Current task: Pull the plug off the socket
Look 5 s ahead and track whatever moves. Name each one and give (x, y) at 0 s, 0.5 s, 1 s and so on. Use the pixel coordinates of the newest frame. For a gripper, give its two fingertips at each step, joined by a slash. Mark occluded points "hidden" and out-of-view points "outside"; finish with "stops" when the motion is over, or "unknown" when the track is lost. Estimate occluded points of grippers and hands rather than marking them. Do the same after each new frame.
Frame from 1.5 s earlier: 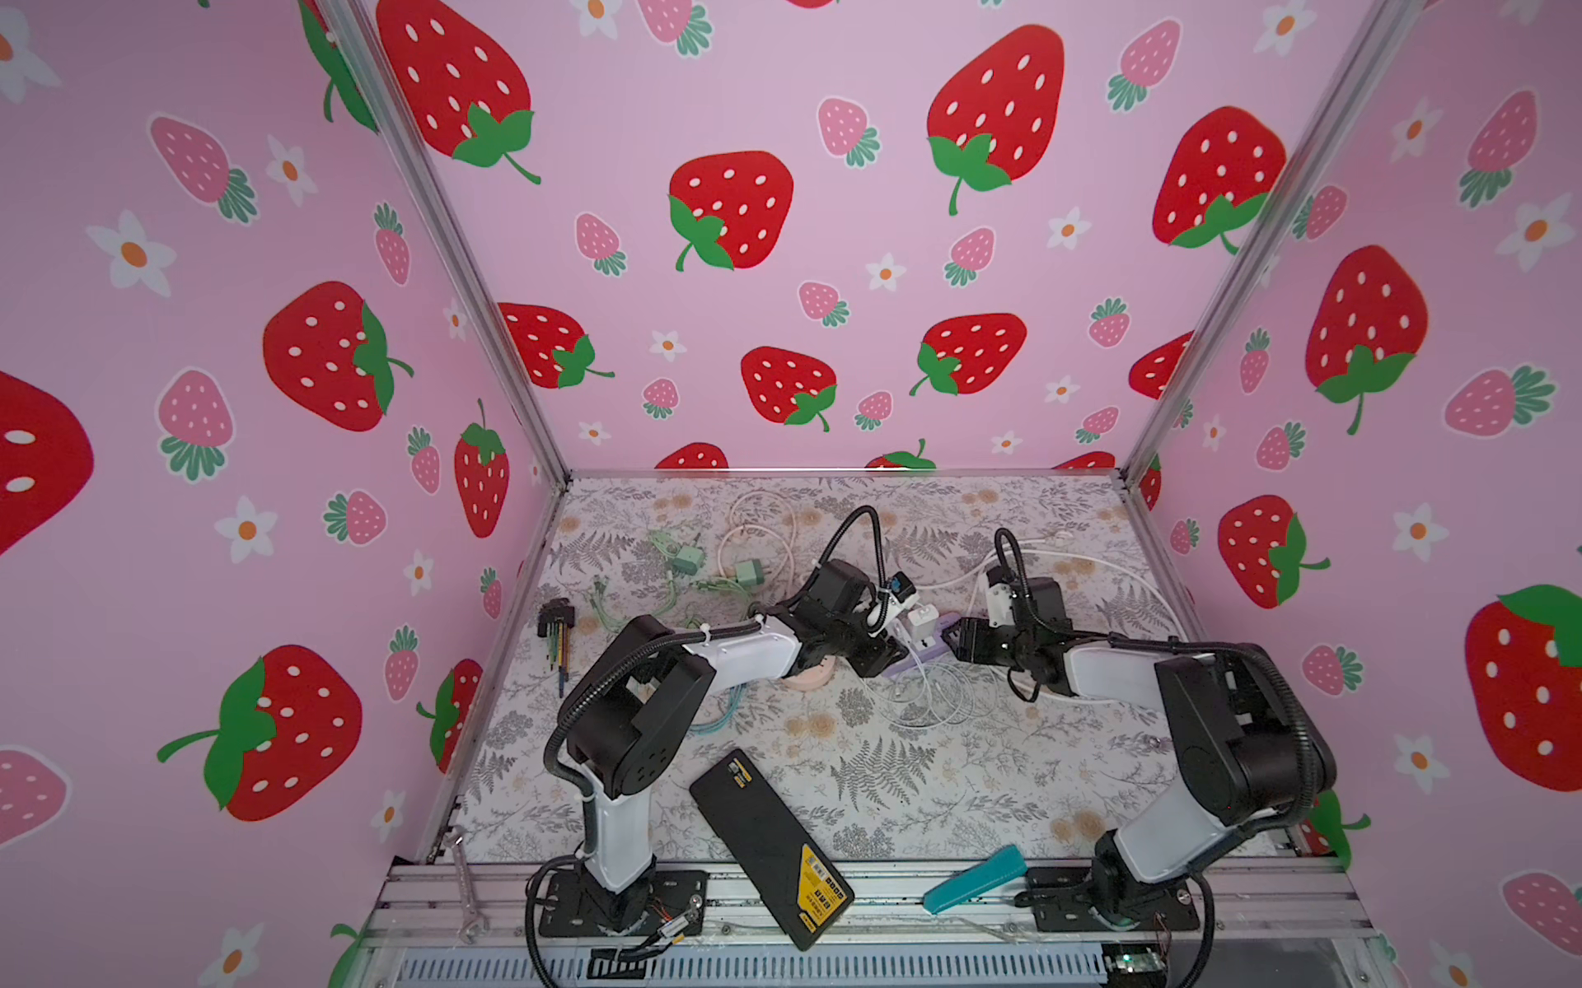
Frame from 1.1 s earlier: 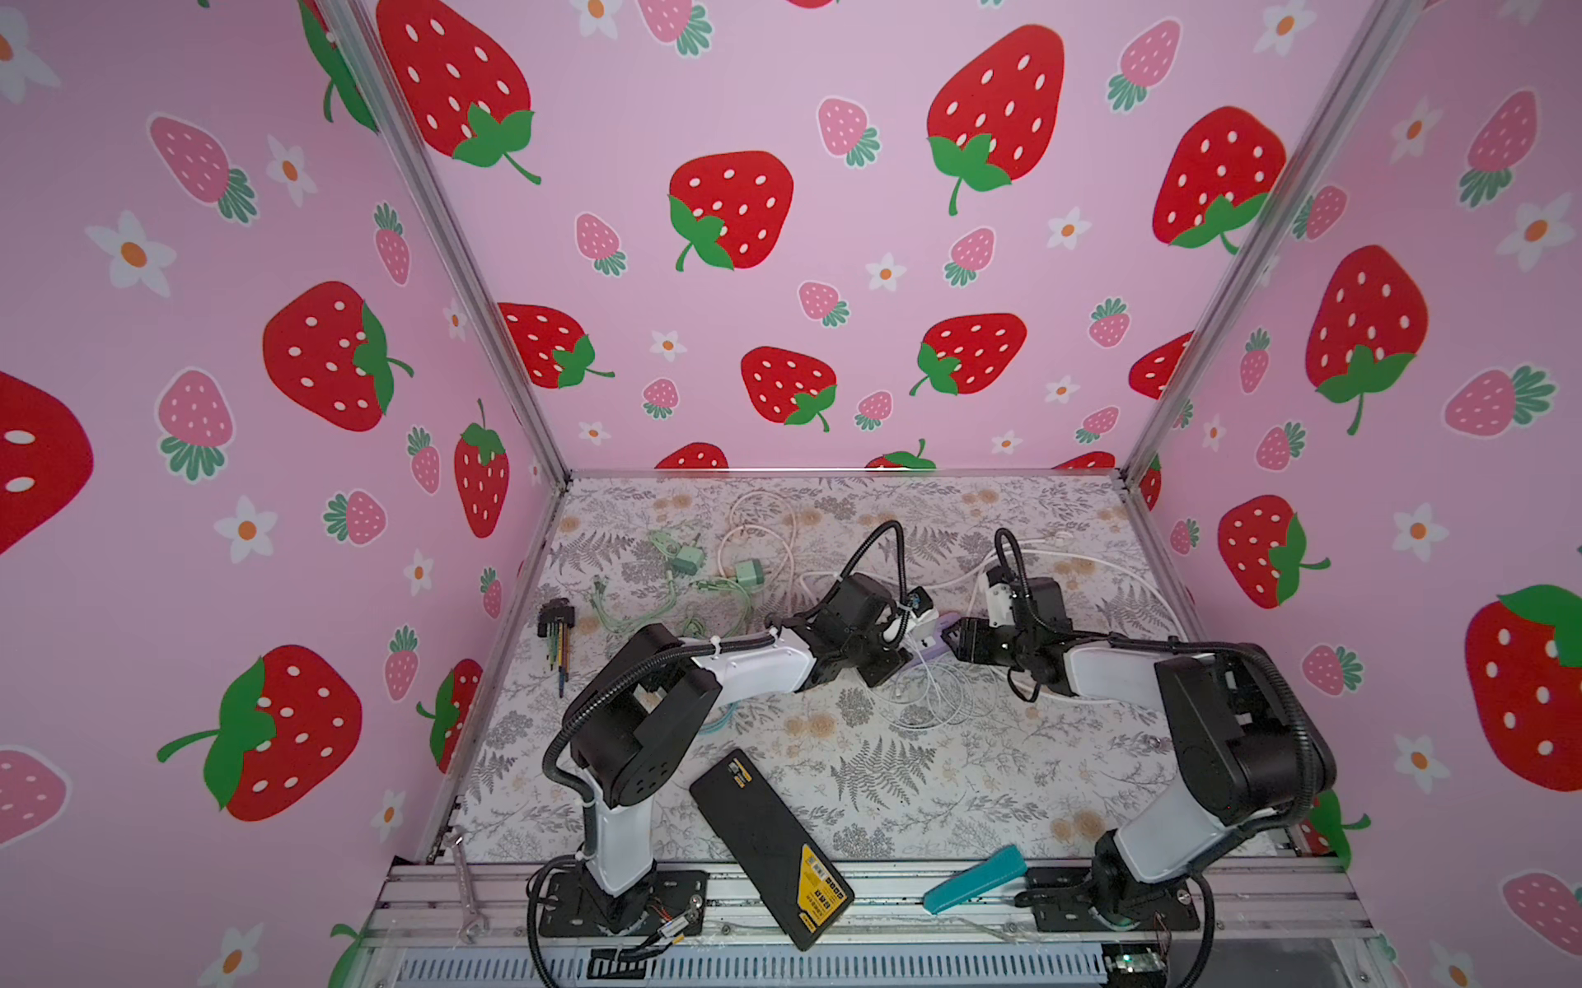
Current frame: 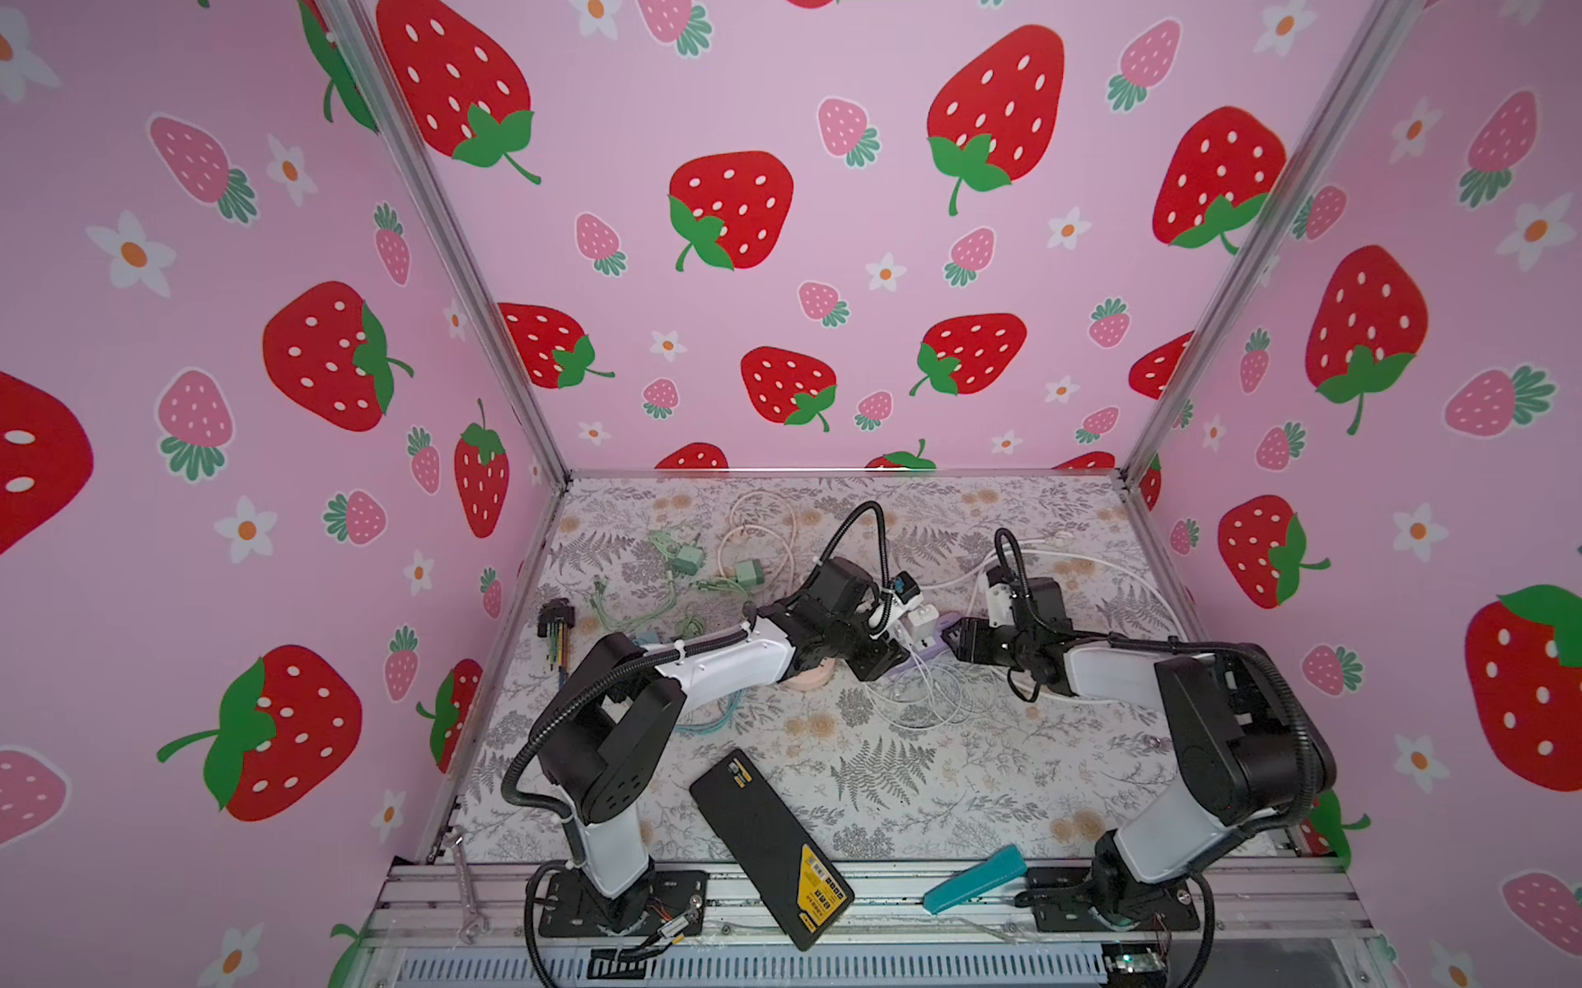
white charger plug: (907, 625) (897, 616) (878, 625) (883, 671) (903, 711) stops
robot's left gripper: (890, 631)/(907, 654) (900, 607)/(917, 635) (856, 596)/(877, 625) (872, 697)/(887, 728) (878, 754)/(889, 783) (892, 745)/(904, 774) (898, 722)/(912, 757) (900, 678)/(918, 713) (878, 606)/(908, 636) (911, 595)/(937, 624) (919, 610)/(937, 634)

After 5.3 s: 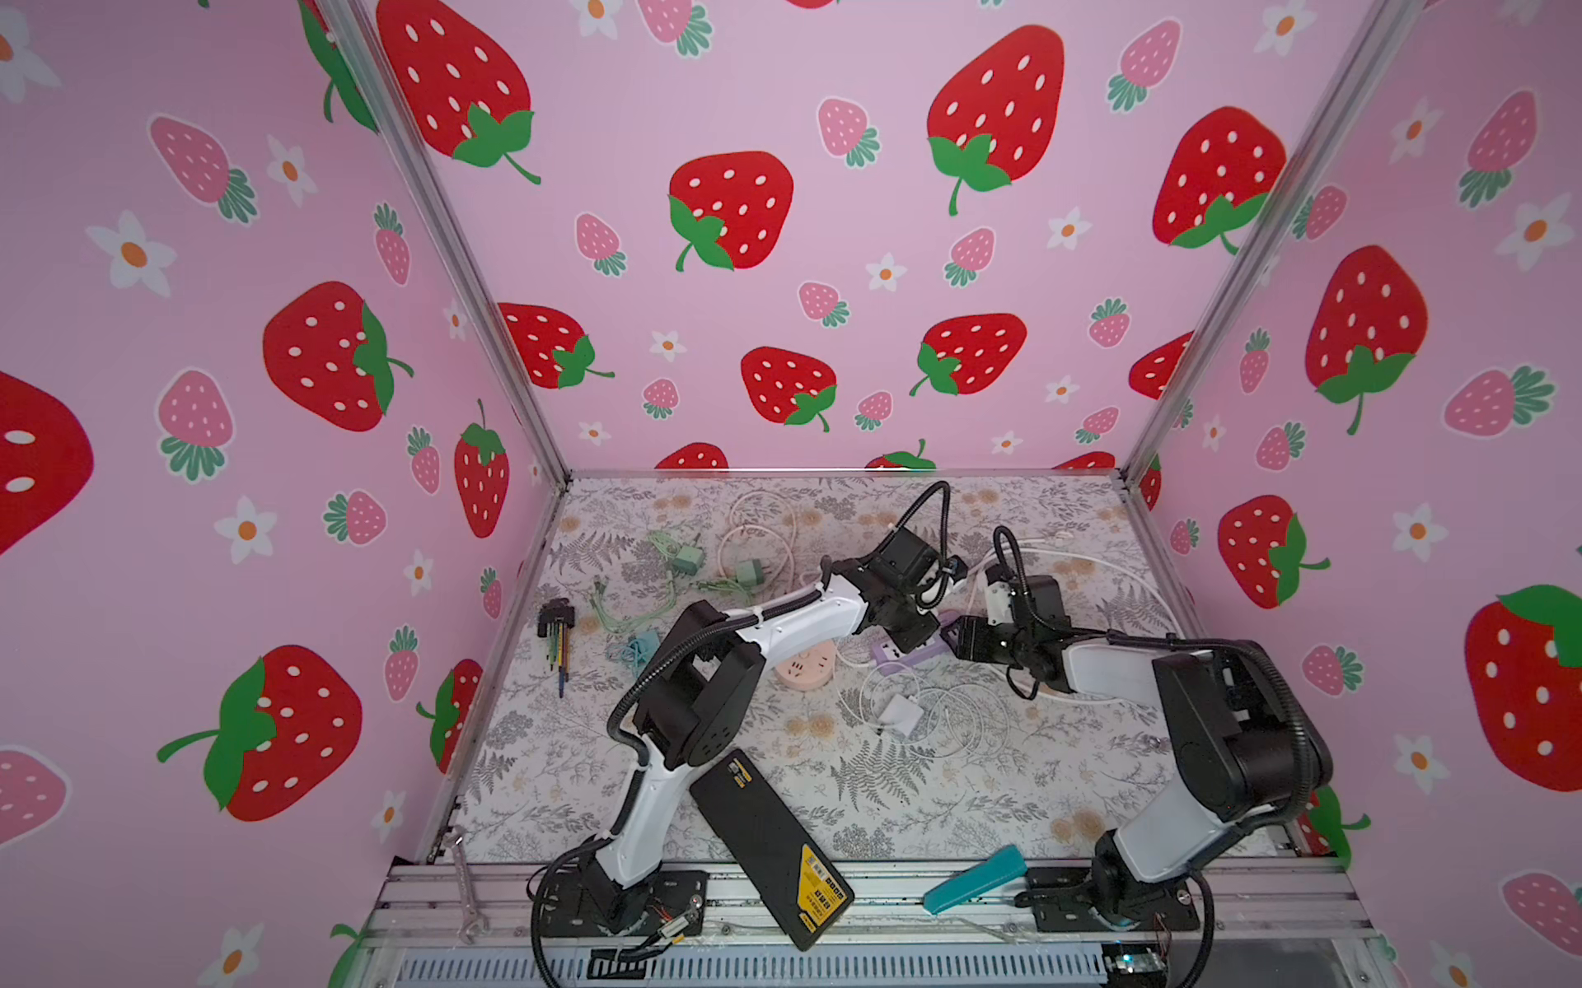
robot's left gripper: (918, 615)/(931, 633) (921, 615)/(929, 626) (916, 612)/(925, 623) (916, 612)/(924, 623) (921, 615)/(929, 628) (923, 601)/(932, 612) (922, 604)/(931, 615) (894, 544)/(905, 552) (885, 541)/(895, 544) (893, 560)/(902, 560) (886, 558)/(899, 557)

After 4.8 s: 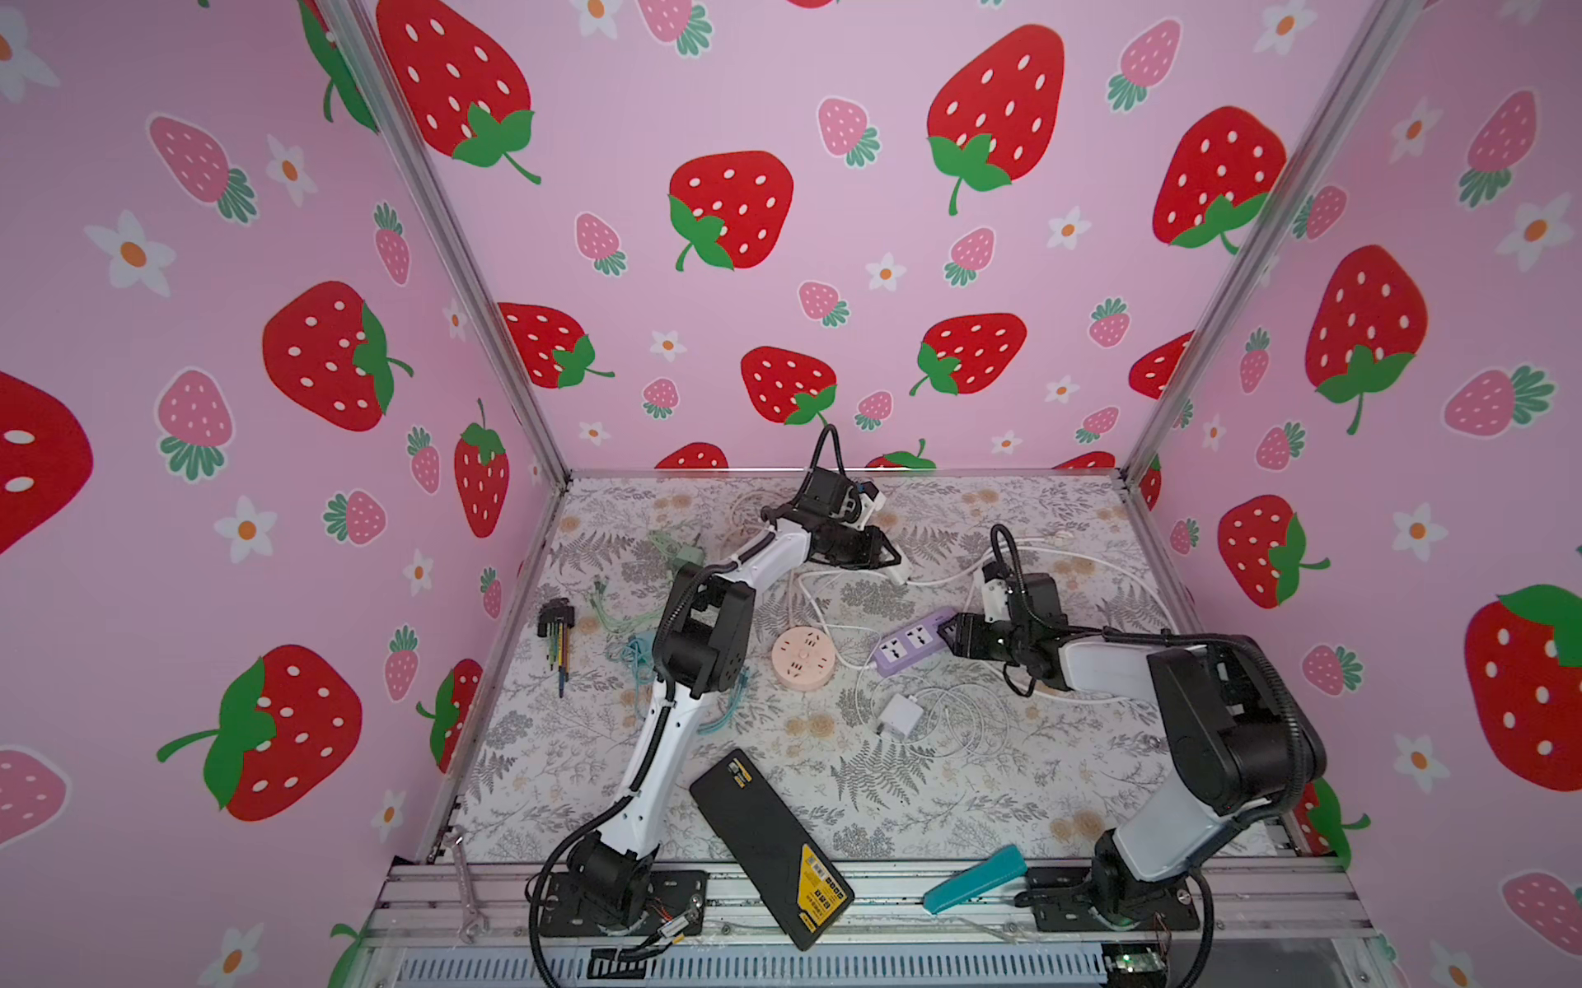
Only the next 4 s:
pale pink charger plug: (897, 571) (891, 568) (845, 560) (826, 563) stops
robot's left gripper: (889, 558)/(898, 558) (877, 556)/(894, 556) (837, 538)/(858, 538) (819, 527)/(843, 530) (743, 515)/(776, 521) (632, 590)/(682, 584) (572, 659)/(625, 640) (610, 632)/(659, 620) (614, 619)/(671, 608)
robot's right gripper: (940, 633)/(967, 638) (940, 633)/(967, 638) (940, 633)/(967, 637) (941, 632)/(967, 636) (947, 619)/(977, 624) (975, 548)/(1018, 553) (1088, 593)/(1153, 619) (1079, 611)/(1142, 632) (1060, 591)/(1122, 604)

